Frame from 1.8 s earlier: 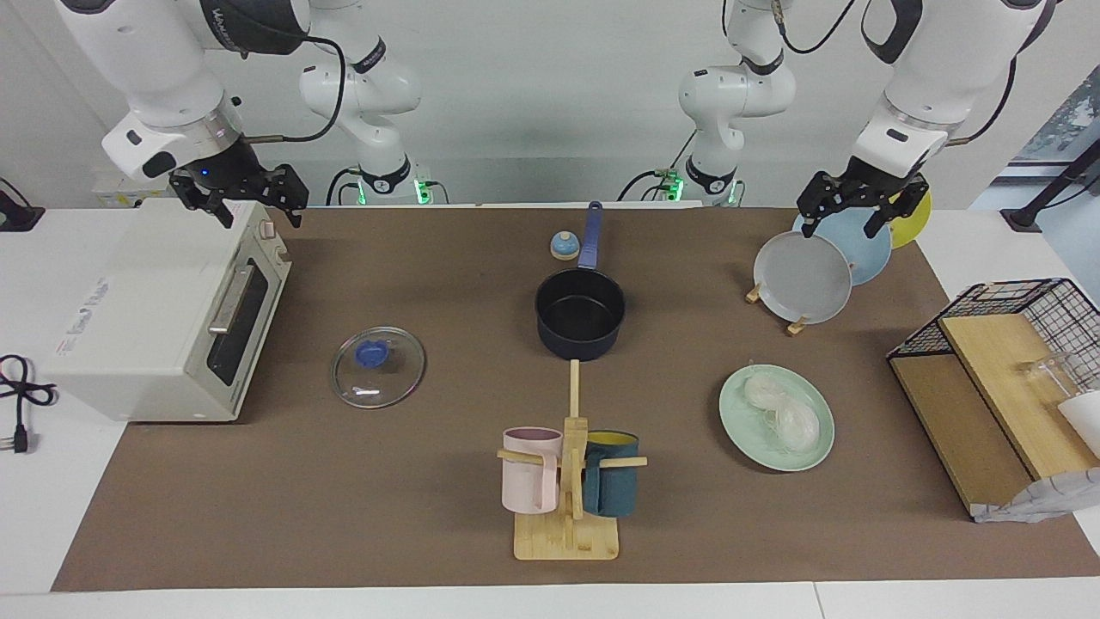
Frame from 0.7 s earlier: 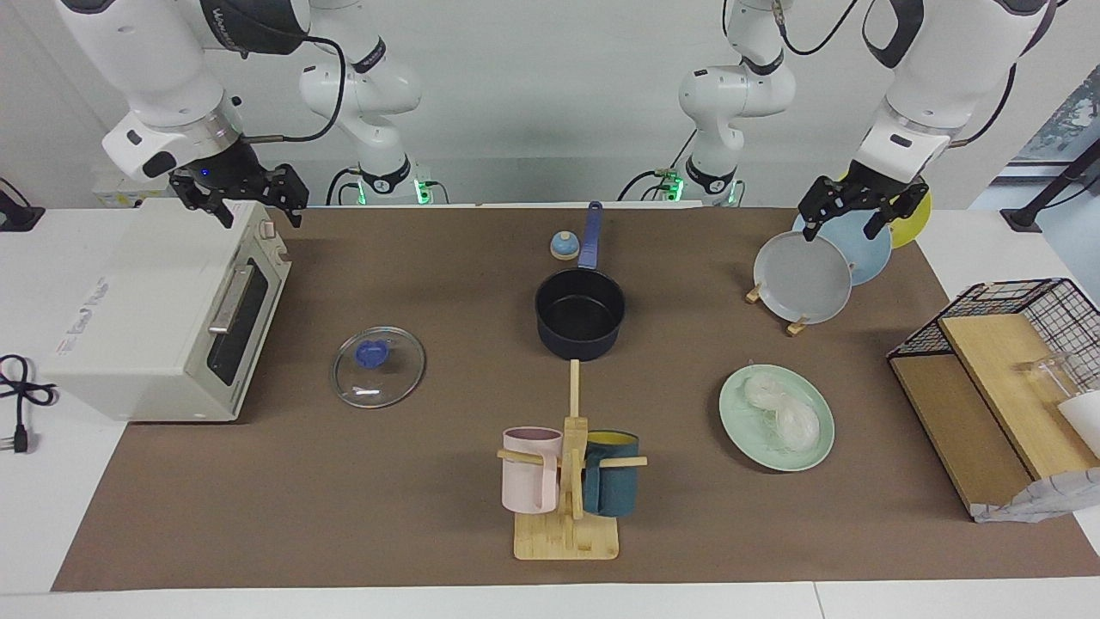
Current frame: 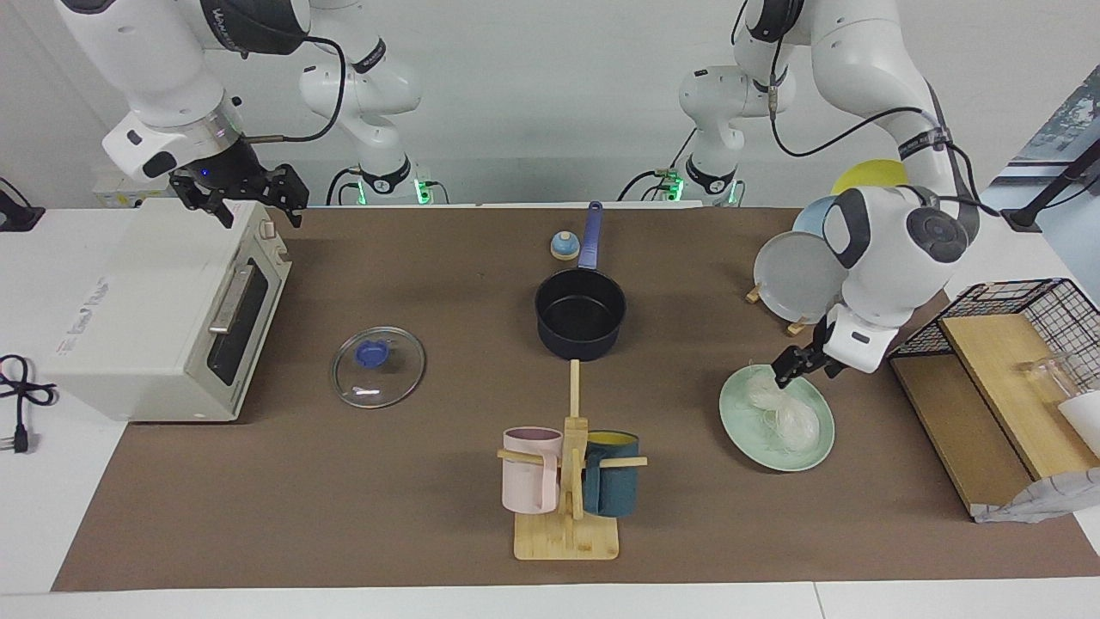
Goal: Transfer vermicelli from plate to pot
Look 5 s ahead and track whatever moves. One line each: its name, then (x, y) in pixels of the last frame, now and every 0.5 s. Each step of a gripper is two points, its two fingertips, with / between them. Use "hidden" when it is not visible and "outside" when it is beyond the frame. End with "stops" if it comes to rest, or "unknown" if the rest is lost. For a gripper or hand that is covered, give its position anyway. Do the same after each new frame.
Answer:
white vermicelli bundle: (782, 409) (782, 409) (782, 409) (775, 382) (724, 299) (649, 236) (592, 260) (577, 285) (577, 298) (579, 305) (582, 313)
robot's left gripper: (781, 402)/(825, 391) (779, 423)/(822, 412) (783, 425)/(810, 418) (783, 414)/(795, 411) (768, 296)/(779, 294) (649, 240)/(660, 238) (591, 271)/(601, 269) (581, 298)/(591, 296) (582, 314)/(592, 312) (584, 319)/(594, 318) (576, 304)/(610, 302)
robot's right gripper: (233, 223)/(296, 223) (233, 223)/(295, 223) (233, 223)/(295, 223) (233, 223)/(295, 223) (233, 223)/(295, 223) (233, 223)/(295, 223) (233, 223)/(295, 223) (240, 239)/(304, 237) (304, 325)/(361, 319) (336, 360)/(388, 353) (350, 357)/(398, 350)

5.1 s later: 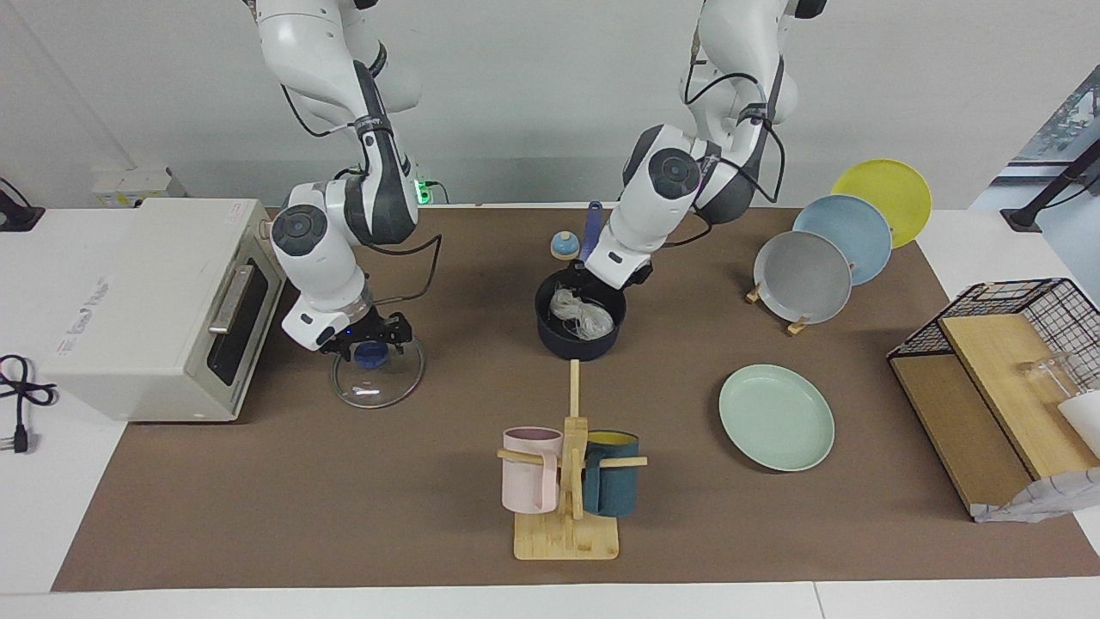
glass lid with blue knob: (378, 366) (378, 366) (378, 366) (383, 363) (425, 343) (492, 320) (557, 306) (577, 304) stops
robot's left gripper: (577, 296)/(616, 293) (686, 235)/(738, 229) (766, 230)/(822, 228) (769, 229)/(826, 226) (760, 235)/(815, 232) (759, 233)/(814, 231) (761, 233)/(816, 231) (765, 234)/(820, 231) (768, 234)/(824, 231) stops
robot's right gripper: (350, 357)/(399, 351) (354, 359)/(401, 351) (357, 361)/(394, 353) (360, 360)/(393, 353) (380, 343)/(415, 335) (474, 305)/(510, 303) (544, 292)/(578, 292) (562, 294)/(595, 293) stops

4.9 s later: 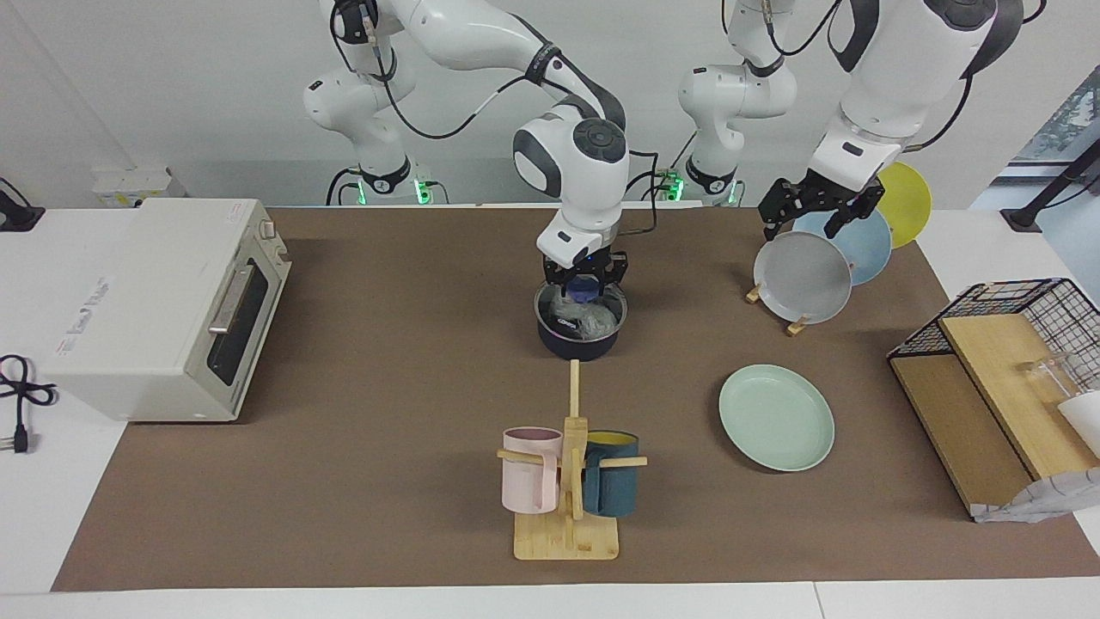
robot's right gripper: (565, 295)/(598, 294) (566, 293)/(598, 293) (566, 293)/(599, 293) (565, 293)/(598, 293) (553, 296)/(599, 297) (459, 289)/(513, 294) (328, 234)/(387, 237) (240, 237)/(303, 236) (220, 238)/(282, 239) (208, 235)/(270, 235) (224, 240)/(285, 238)

